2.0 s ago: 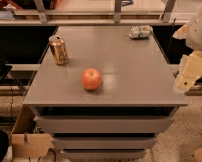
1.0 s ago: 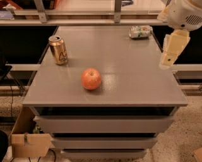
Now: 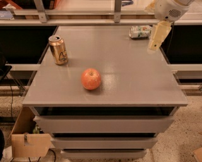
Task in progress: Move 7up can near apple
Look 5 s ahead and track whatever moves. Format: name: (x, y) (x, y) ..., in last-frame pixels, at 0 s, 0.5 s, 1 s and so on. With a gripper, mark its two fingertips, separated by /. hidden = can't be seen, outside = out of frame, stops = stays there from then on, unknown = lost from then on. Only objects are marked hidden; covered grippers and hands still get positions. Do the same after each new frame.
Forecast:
robot gripper: (151, 52)/(150, 43) (151, 52)/(150, 43) (148, 48)/(147, 39) (143, 43)/(143, 35) (139, 43)/(139, 35) (137, 44)/(137, 36) (136, 46)/(137, 36) (137, 46)/(137, 36) (136, 45)/(137, 35) (135, 43)/(136, 34) (133, 42)/(135, 32)

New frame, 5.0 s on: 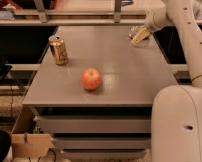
robot gripper: (133, 42)/(135, 32) (133, 42)/(134, 32) (132, 42)/(134, 32) (131, 43)/(134, 33) (131, 42)/(134, 32) (131, 40)/(134, 32) (132, 38)/(134, 31) (135, 33)/(136, 28) stops

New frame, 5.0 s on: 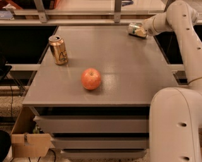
white and green 7up can: (139, 30) (139, 30) (139, 30) (135, 34) (132, 37) (132, 38) (132, 38) (131, 38) (129, 39) (129, 39) (129, 37)
robot gripper: (135, 32)/(137, 27) (135, 32)/(137, 27) (136, 32)/(137, 27) (133, 36)/(135, 30) (131, 40)/(132, 33) (132, 43)/(133, 34) (131, 46)/(132, 35) (129, 47)/(130, 37) (128, 46)/(129, 37) (129, 45)/(129, 36) (130, 43)/(130, 34)

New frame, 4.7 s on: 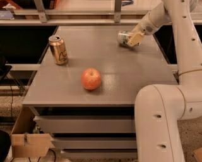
white and green 7up can: (128, 39) (129, 36) (132, 34) (136, 33) (142, 33) (143, 32) (143, 32) (144, 33) (149, 33) (151, 35) (149, 45)
robot gripper: (129, 44)/(129, 35) (130, 42)/(130, 33) (134, 40)/(132, 31) (139, 39)/(136, 30) (144, 39)/(141, 30) (145, 38)/(143, 29) (145, 38)/(143, 29) (146, 39)/(144, 30) (152, 39)/(148, 30) (154, 42)/(151, 31) (152, 52)/(149, 41)

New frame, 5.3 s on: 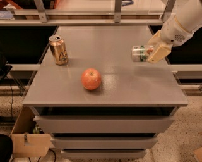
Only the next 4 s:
white and green 7up can: (147, 53) (144, 63) (140, 65) (135, 67) (130, 69) (124, 71) (121, 73) (120, 75) (120, 77)
robot gripper: (149, 61)/(146, 49) (146, 71)/(144, 58) (142, 74)/(140, 61) (137, 76)/(135, 63) (132, 78)/(130, 64) (126, 80)/(124, 66) (123, 82)/(120, 68) (122, 84)/(120, 69) (122, 85)/(119, 71)

